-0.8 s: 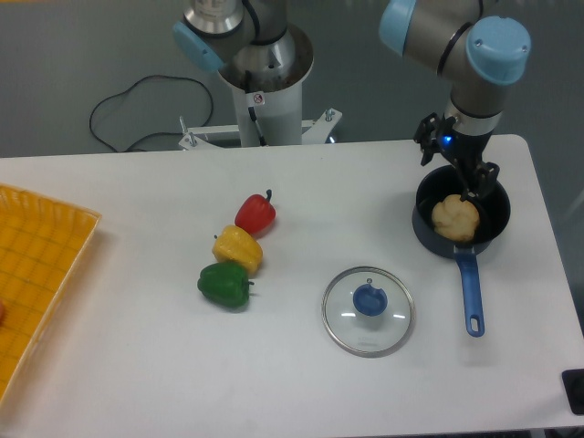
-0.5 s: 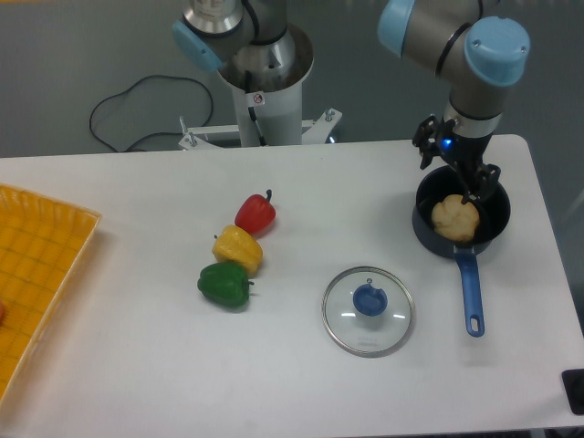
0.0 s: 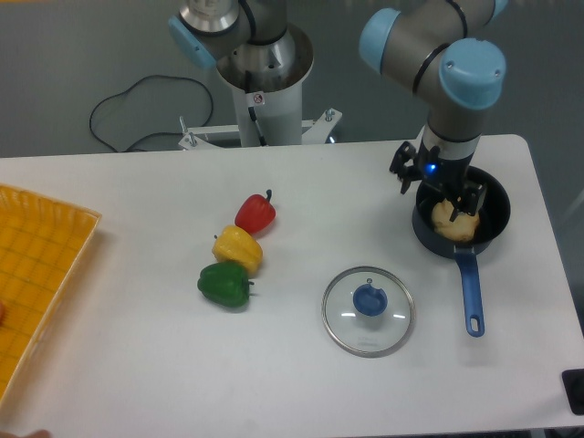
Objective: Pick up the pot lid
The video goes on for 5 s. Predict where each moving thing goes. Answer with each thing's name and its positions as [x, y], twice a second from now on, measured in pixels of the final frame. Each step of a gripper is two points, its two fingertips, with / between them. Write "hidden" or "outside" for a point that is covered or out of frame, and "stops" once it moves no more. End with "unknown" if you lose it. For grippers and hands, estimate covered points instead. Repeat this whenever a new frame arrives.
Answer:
gripper: [448, 218]/[405, 191] [429, 235]/[378, 227] [415, 267]/[364, 260] [413, 278]/[365, 263] [395, 293]/[350, 272] [395, 299]/[352, 277] [398, 307]/[355, 284] [393, 309]/[350, 286] [391, 310]/[349, 288] [387, 310]/[351, 291] [383, 309]/[353, 293]

